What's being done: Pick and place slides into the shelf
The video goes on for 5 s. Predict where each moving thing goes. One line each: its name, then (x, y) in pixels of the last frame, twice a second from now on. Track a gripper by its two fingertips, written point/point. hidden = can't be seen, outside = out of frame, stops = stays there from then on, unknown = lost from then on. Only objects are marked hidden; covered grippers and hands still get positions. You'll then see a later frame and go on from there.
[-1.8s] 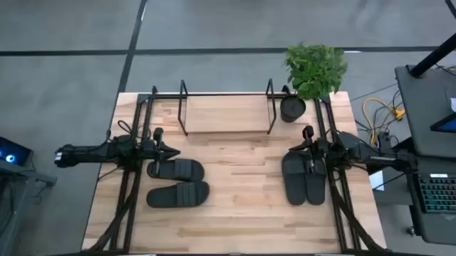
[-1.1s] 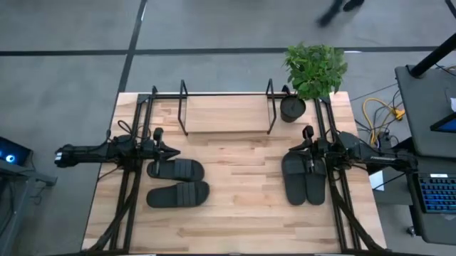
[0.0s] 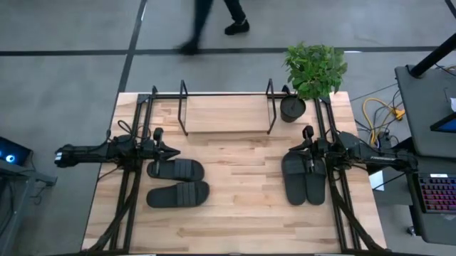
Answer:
robot's left gripper: (180, 153)/(180, 153) (180, 153)/(180, 153) (180, 153)/(180, 153) (180, 153)/(180, 153) (180, 153)/(180, 153) (176, 143)/(176, 143) (179, 134)/(179, 140) (185, 134)/(186, 141) (187, 133)/(188, 141) stops
robot's right gripper: (289, 151)/(289, 150) (289, 151)/(289, 150) (289, 151)/(289, 150) (289, 151)/(289, 150) (289, 151)/(289, 150) (294, 145)/(294, 144) (302, 143)/(301, 132) (292, 147)/(291, 137) (295, 150)/(293, 141) (295, 160)/(293, 151) (295, 162)/(295, 153)

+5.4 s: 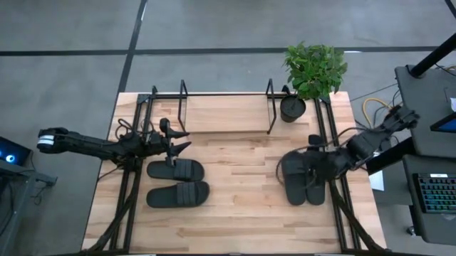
black slide sandal: (294, 178) (294, 178) (294, 178) (294, 178) (293, 178) (291, 177) (286, 172) (280, 164) (274, 155) (264, 148) (254, 141)
robot's right gripper: (297, 169)/(297, 160) (296, 179)/(297, 171) (293, 179)/(293, 171) (293, 176)/(293, 170) (294, 171)/(294, 167) (293, 165)/(294, 165) (286, 161)/(286, 161) (285, 149)/(285, 149) (284, 142)/(284, 142) (271, 134)/(271, 134) (262, 125)/(262, 125)

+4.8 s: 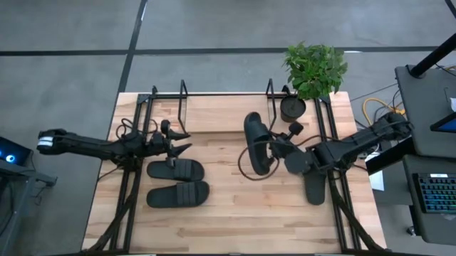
black slide sandal: (257, 143) (250, 137) (246, 151) (244, 161) (246, 165) (247, 164) (247, 164) (247, 164) (247, 164) (246, 162) (237, 155)
robot's left gripper: (191, 136)/(192, 143) (190, 135)/(191, 142) (203, 134)/(204, 142) (210, 138)/(210, 146) (219, 140)/(219, 148) (222, 142)/(221, 150) (219, 141)/(217, 151) (224, 140)/(221, 155) (231, 143)/(229, 153) (228, 148)/(228, 149) (217, 147)/(217, 148)
robot's right gripper: (263, 129)/(263, 129) (255, 123)/(255, 123) (246, 139)/(246, 139) (240, 147)/(240, 147) (240, 151)/(240, 151) (242, 150)/(241, 150) (242, 151)/(242, 151) (242, 149)/(242, 149) (242, 149)/(242, 149) (242, 149)/(242, 148) (250, 141)/(251, 132)

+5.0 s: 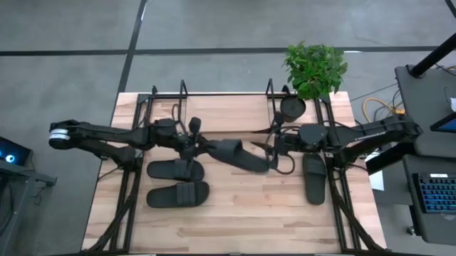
black slide sandal: (237, 155) (226, 144) (227, 144) (227, 144) (228, 144) (229, 142) (231, 130) (227, 118) (221, 114) (210, 122) (207, 125)
robot's left gripper: (217, 147)/(217, 148) (204, 138)/(204, 139) (205, 139)/(205, 140) (206, 138)/(206, 139) (206, 138)/(206, 139) (206, 136)/(206, 138) (197, 116)/(199, 127) (181, 119)/(183, 131) (171, 122)/(172, 134) (167, 125)/(168, 137) (169, 123)/(170, 134)
robot's right gripper: (250, 141)/(251, 132) (263, 158)/(262, 147) (256, 158)/(257, 146) (253, 153)/(253, 143) (248, 153)/(248, 144) (247, 149)/(247, 146) (248, 141)/(248, 139) (242, 133)/(243, 131) (229, 132)/(230, 130) (217, 140)/(218, 138) (212, 142)/(214, 141)

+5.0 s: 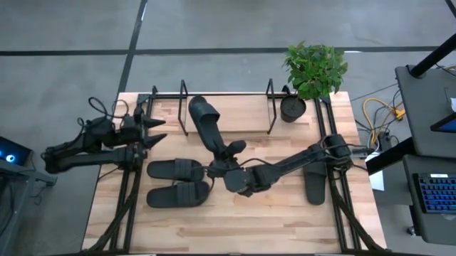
black slide sandal: (207, 125) (213, 122) (220, 126) (220, 126) (220, 126) (216, 124) (211, 121) (209, 136) (211, 144) (215, 144) (218, 143)
robot's left gripper: (169, 123)/(170, 134) (184, 119)/(187, 132) (197, 120)/(200, 132) (213, 128)/(214, 139) (220, 127)/(220, 136) (219, 130)/(219, 132) (210, 127)/(210, 129) (203, 143)/(202, 145) (208, 153)/(208, 155) (213, 152)/(213, 154) (214, 151)/(213, 153)
robot's right gripper: (212, 142)/(214, 141) (220, 141)/(221, 139) (227, 139)/(228, 138) (227, 139)/(228, 137) (227, 139)/(228, 137) (226, 139)/(226, 138) (231, 149)/(233, 140) (239, 152)/(241, 143) (232, 144)/(234, 135) (228, 140)/(230, 131) (228, 137)/(229, 128)

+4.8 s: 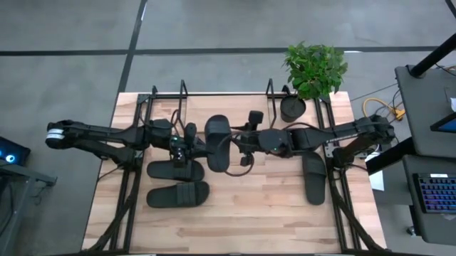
black slide sandal: (217, 144) (219, 142) (221, 141) (226, 130) (228, 120) (228, 118) (227, 117) (225, 117) (226, 114) (224, 118) (224, 118)
robot's left gripper: (213, 152)/(213, 153) (217, 150)/(217, 152) (217, 150)/(217, 151) (211, 124)/(212, 138) (208, 129)/(211, 144) (220, 131)/(222, 144) (222, 132)/(224, 145) (221, 131)/(222, 137) (221, 128)/(222, 132) stops
robot's right gripper: (228, 137)/(230, 128) (228, 131)/(230, 123) (230, 127)/(230, 126) (233, 115)/(233, 115) (234, 107)/(234, 107) (232, 107)/(232, 107) (233, 105)/(233, 105) stops

